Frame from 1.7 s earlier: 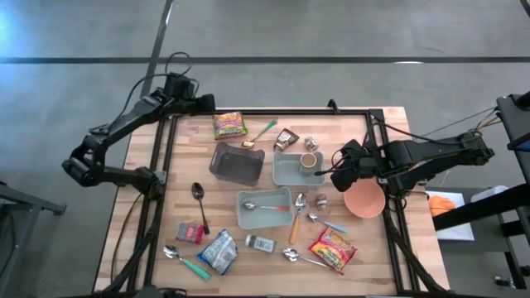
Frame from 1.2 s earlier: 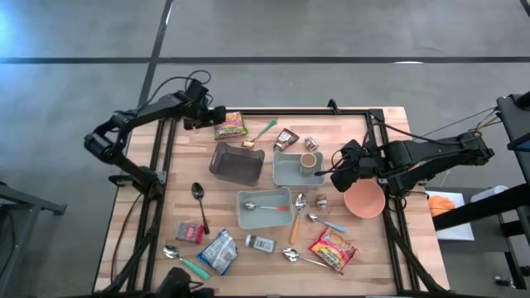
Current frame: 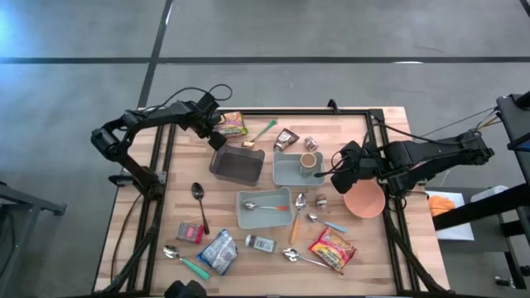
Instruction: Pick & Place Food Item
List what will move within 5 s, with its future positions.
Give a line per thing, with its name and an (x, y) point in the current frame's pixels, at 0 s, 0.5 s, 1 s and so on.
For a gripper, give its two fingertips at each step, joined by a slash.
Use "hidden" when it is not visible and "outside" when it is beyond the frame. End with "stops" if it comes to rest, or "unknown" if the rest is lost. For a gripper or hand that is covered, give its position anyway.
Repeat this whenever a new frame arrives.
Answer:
green and pink noodle packet: (229, 125) (230, 125) (230, 125) (229, 123) (227, 122) (222, 116) (214, 111) (214, 124) (220, 143) (223, 154) (224, 158)
robot's left gripper: (211, 136)/(218, 143) (214, 136)/(221, 142) (217, 139)/(221, 143) (219, 139)/(219, 140) (219, 130)/(219, 130) (216, 118)/(216, 118) (210, 107)/(210, 107) (207, 119)/(207, 119) (222, 143)/(222, 143) (223, 152)/(223, 152) (221, 156)/(221, 156)

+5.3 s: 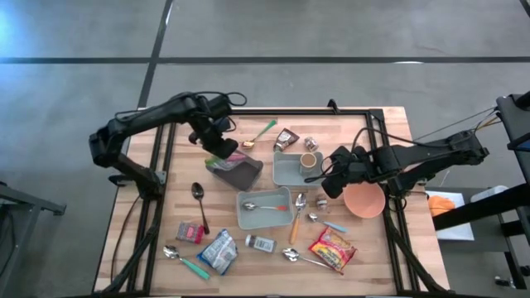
robot's left gripper: (222, 158)/(222, 158) (220, 160)/(221, 160) (221, 158)/(221, 158) (217, 150)/(217, 150) (216, 151)/(216, 151) (216, 150)/(216, 150) (215, 148)/(216, 148) (215, 145)/(220, 148) (216, 145)/(220, 148) (214, 138)/(222, 144) (203, 146)/(214, 153)
robot's right gripper: (327, 175)/(334, 167) (326, 175)/(333, 167) (325, 175)/(332, 167) (309, 177)/(315, 168) (309, 177)/(314, 168) (309, 177)/(314, 168) (309, 177)/(314, 168) (309, 177)/(314, 168) (309, 177)/(314, 168) (309, 177)/(314, 168) (307, 168)/(313, 160)

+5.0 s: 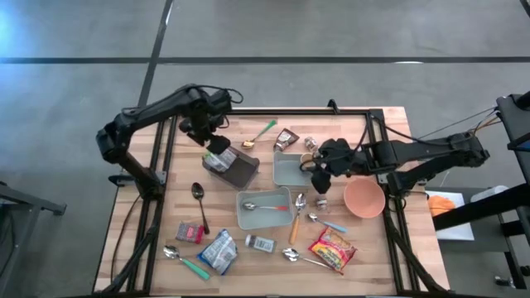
small pink snack packet: (190, 233) (190, 233) (190, 233) (190, 233) (190, 233) (190, 233) (186, 233) (177, 233) stops
robot's left gripper: (203, 146)/(214, 153) (194, 167)/(207, 173) (185, 198)/(198, 202) (209, 197)/(209, 207) (191, 207)/(199, 212) (196, 209)/(204, 211) (199, 211)/(207, 212) (204, 210)/(204, 210) (205, 205)/(205, 205) (204, 207)/(204, 207) (201, 208)/(201, 208)
robot's right gripper: (307, 168)/(313, 160) (299, 156)/(306, 150) (298, 160)/(304, 154) (300, 176)/(302, 167) stops

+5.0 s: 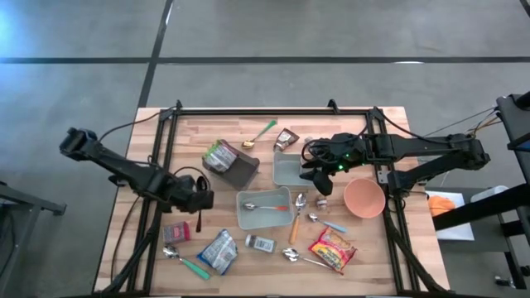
black spoon: (200, 201) (209, 195) (219, 185) (228, 179) (236, 176) (240, 175) (247, 175) (255, 174) (263, 180) (258, 190) (255, 199)
robot's left gripper: (201, 208)/(201, 208) (209, 201)/(209, 201) (221, 192)/(221, 192) (231, 184)/(231, 184) (241, 184)/(242, 184) (241, 182)/(241, 182) (250, 182)/(250, 182) (259, 179)/(259, 179) (269, 184)/(269, 184) (263, 194)/(263, 194) (261, 203)/(261, 203)

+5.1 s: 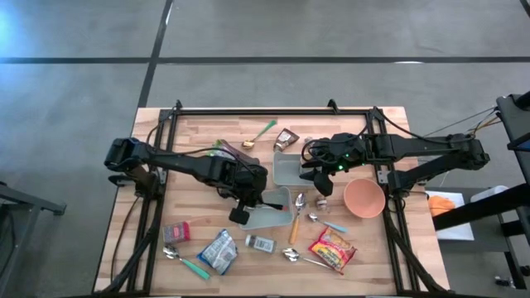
black spoon: (254, 201) (254, 198) (262, 204) (256, 206) (250, 208) (245, 210) stops
light gray-green bin: (265, 208) (265, 208) (265, 208) (259, 208) (252, 208) (247, 209) stops
robot's left gripper: (261, 203)/(261, 203) (262, 201)/(262, 201) (272, 207)/(272, 207) (261, 209)/(261, 209) (256, 211)/(256, 211) (250, 213)/(250, 213) (249, 214)/(249, 214) (250, 214)/(250, 214) (248, 217)/(251, 211) (252, 218)/(259, 205) (249, 196)/(261, 186)

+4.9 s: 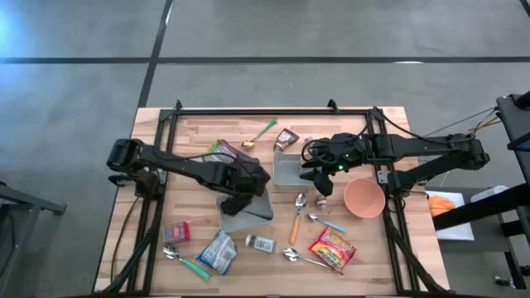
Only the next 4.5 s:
robot's left gripper: (252, 200)/(263, 189) (236, 183)/(249, 185) (200, 190)/(211, 200) (187, 208)/(188, 225) (179, 210)/(183, 226) (176, 213)/(180, 228) (175, 218)/(178, 235) (172, 216)/(178, 237) (174, 219)/(179, 240) (176, 222)/(180, 242)

